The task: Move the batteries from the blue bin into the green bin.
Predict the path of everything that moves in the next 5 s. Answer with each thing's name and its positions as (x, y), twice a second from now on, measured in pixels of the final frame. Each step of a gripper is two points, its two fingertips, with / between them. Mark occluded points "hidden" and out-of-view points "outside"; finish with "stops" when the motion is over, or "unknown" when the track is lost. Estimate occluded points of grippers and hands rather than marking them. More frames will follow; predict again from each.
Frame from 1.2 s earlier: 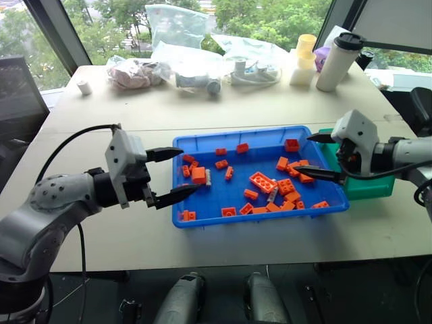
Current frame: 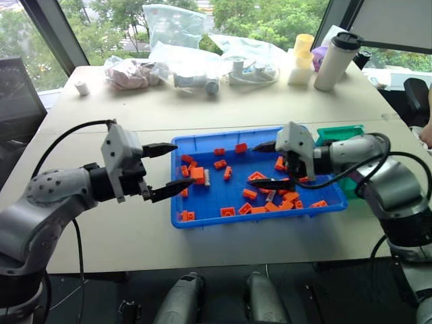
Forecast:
grey battery: (207, 178) (205, 178) (203, 178) (208, 173) (261, 152) (343, 135) hidden hidden hidden hidden hidden
long orange brick: (263, 182) (261, 182) (258, 182) (258, 182) (260, 182) (259, 182) (259, 182) (259, 182) (259, 182) (254, 194) (249, 202)
small orange brick: (250, 194) (249, 194) (247, 194) (247, 194) (247, 194) (247, 194) (247, 194) (247, 194) (247, 194) (232, 201) (223, 205)
left gripper: (178, 147)/(196, 180) (168, 145)/(186, 177) (163, 147)/(181, 178) (163, 147)/(181, 177) (172, 147)/(189, 178) (187, 147)/(203, 180) (188, 147)/(204, 180) stops
right gripper: (251, 149)/(247, 182) (219, 159)/(216, 188) (203, 167)/(201, 192) (207, 164)/(205, 185) (261, 143)/(252, 163) (344, 125)/(328, 144) (342, 118)/(323, 145) (294, 139)/(281, 168) (264, 165)/(255, 192) (257, 175)/(251, 189) (259, 170)/(256, 175)

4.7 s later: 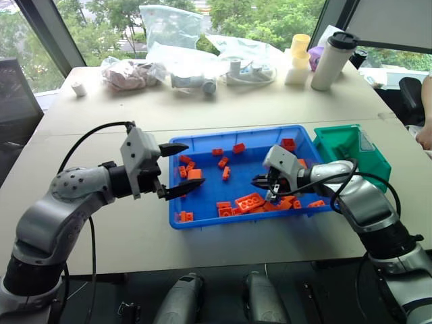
grey battery: (270, 193) (269, 193) (268, 193) (268, 193) (268, 193) (267, 193) (260, 171) (322, 146) (345, 146) hidden hidden
grey battery: hidden (271, 178) (271, 178) (271, 178) (271, 178) (271, 178) hidden (263, 167) stops
square orange brick: hidden (281, 186) (281, 186) (281, 186) (281, 186) (279, 185) (279, 182) (279, 182) (279, 182) (279, 182) (292, 184)
right gripper: (254, 178)/(251, 183) (261, 165)/(259, 170) (271, 160)/(266, 179) (270, 162)/(275, 187) (263, 173)/(280, 195) (263, 183)/(274, 195) (259, 167)/(261, 176) (323, 143)/(322, 150) (333, 143)/(329, 154) (289, 145)/(284, 165) (263, 156)/(265, 181)

